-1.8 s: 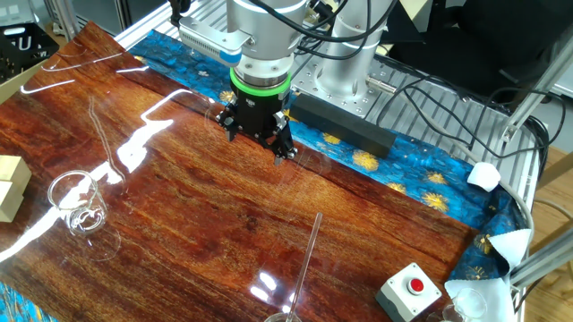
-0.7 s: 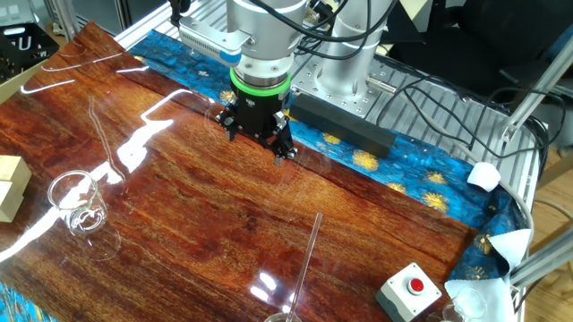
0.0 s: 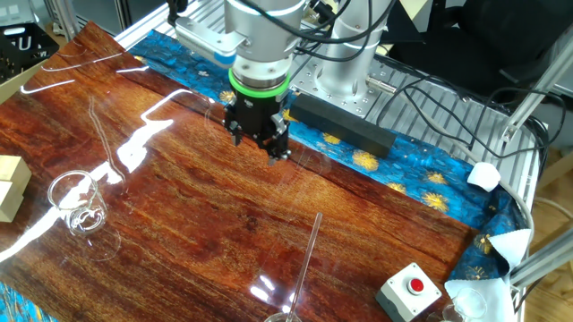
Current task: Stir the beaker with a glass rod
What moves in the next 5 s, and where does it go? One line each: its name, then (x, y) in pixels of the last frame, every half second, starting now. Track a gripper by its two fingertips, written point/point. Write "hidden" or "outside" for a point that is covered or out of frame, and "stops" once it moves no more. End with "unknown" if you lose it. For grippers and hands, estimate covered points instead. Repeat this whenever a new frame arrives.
black two-finger gripper: (236, 144)/(271, 165) (246, 151)/(261, 163) (255, 148)/(260, 159) (264, 150)/(266, 162) (272, 153)/(273, 166) (277, 155)/(279, 168) (282, 156)/(284, 170) (290, 157)/(293, 171) (303, 159)/(305, 172) (313, 161)/(314, 173) (315, 162)/(318, 175)

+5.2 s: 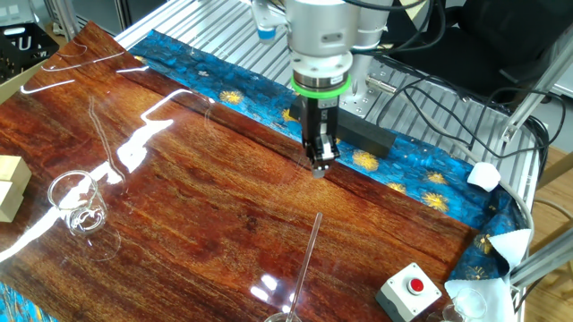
black two-finger gripper: (316, 162)/(319, 176) (316, 162)/(319, 176) (316, 162)/(319, 176) (316, 162)/(319, 176) (316, 162)/(319, 176) (316, 162)/(319, 176) (316, 162)/(319, 176) (316, 162)/(319, 176) (316, 163)/(319, 178) (318, 168)/(321, 183) (321, 173)/(324, 189)

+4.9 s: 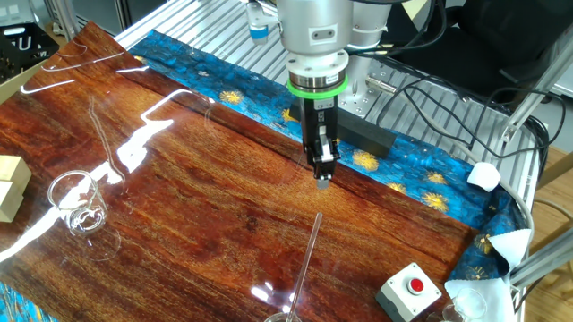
black two-finger gripper: (320, 172)/(322, 188) (325, 178)/(328, 194) (329, 182)/(333, 199) (328, 196)/(332, 214) (328, 207)/(331, 226) (329, 208)/(334, 227) (326, 214)/(330, 233) (326, 214)/(330, 233) (326, 208)/(330, 229) (325, 202)/(330, 225) (325, 199)/(330, 223)

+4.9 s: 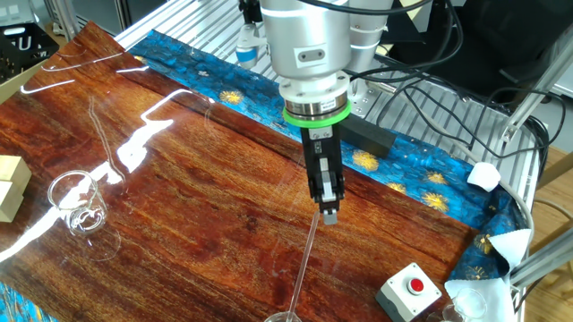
black two-finger gripper: (325, 199)/(330, 223) (324, 199)/(330, 223) (325, 205)/(331, 227) (327, 218)/(332, 234) (328, 238)/(331, 248) (325, 251)/(327, 261) (320, 251)/(322, 262) (317, 251)/(318, 262) (316, 251)/(316, 262) (315, 250)/(315, 262) (314, 244)/(314, 259)

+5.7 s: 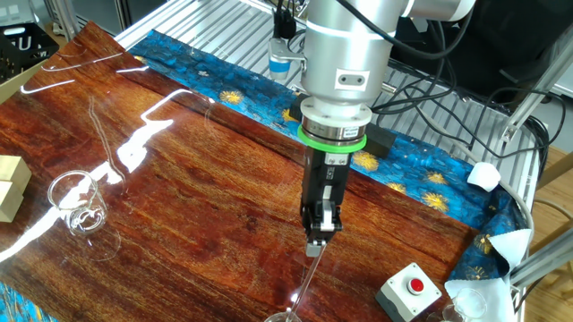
black two-finger gripper: (312, 235)/(313, 256) (313, 242)/(314, 258) (314, 250)/(315, 261) (315, 257)/(315, 264) (317, 259)/(317, 264) (319, 260)/(319, 265) (320, 262)/(320, 266) (322, 263)/(322, 267) (323, 262)/(323, 267) (322, 262)/(322, 266) (320, 268)/(320, 273)

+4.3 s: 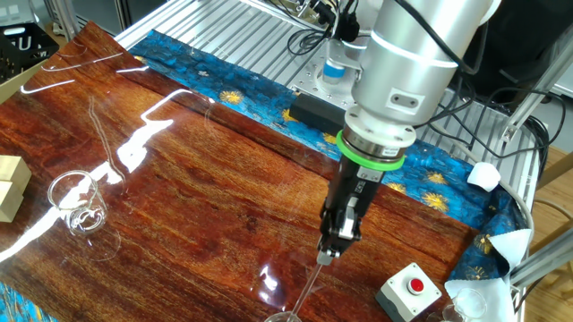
clear glass rod: (312, 276) (312, 280) (310, 286) (305, 295) (305, 303) (305, 306) (305, 309) (304, 309) stops
black two-finger gripper: (323, 259)/(323, 264) (321, 266)/(321, 270) (318, 275)/(318, 279) (311, 290)/(311, 294) (310, 300)/(310, 304) (310, 302)/(310, 307) (310, 305)/(310, 309) (309, 304)/(309, 308) (308, 302)/(308, 307) stops

